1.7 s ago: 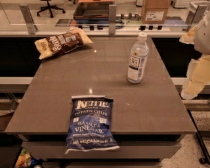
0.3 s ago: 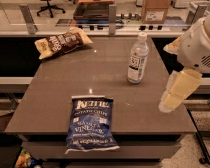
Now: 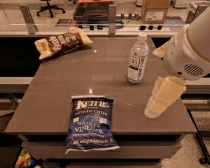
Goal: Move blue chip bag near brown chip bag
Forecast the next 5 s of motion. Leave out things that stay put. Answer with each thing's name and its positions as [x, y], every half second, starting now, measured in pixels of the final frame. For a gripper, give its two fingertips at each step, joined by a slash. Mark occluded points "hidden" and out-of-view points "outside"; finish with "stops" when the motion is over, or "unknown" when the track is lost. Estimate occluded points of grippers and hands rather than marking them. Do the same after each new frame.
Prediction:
blue chip bag: [92, 124] [92, 124] [92, 124] [92, 124] [92, 124] [92, 124] [92, 124] [91, 123] [90, 122] [90, 119] [93, 113]
robot gripper: [150, 115]/[154, 52] [127, 121]/[133, 64] [113, 128]/[121, 73] [105, 137]/[113, 80] [96, 145]/[105, 87] [89, 147]/[97, 93] [86, 145]/[93, 96] [86, 141]/[92, 99] [88, 132]/[92, 106] [90, 125]/[91, 113] [93, 118]/[94, 110]

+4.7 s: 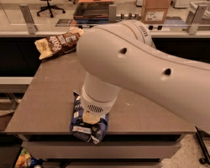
blue chip bag: [90, 117] [94, 110] [99, 103] [101, 93] [100, 78] [97, 62] [93, 47] [89, 42] [86, 39] [85, 43] [85, 47]
robot gripper: [90, 123]/[91, 115] [94, 115]/[95, 108] [99, 107]/[99, 100] [101, 97]/[101, 90] [99, 81]/[100, 75] [97, 65]/[98, 60] [94, 51]/[95, 46] [90, 46]/[90, 42] [87, 44]/[88, 39] [86, 47]/[87, 43] [85, 51]/[86, 46]

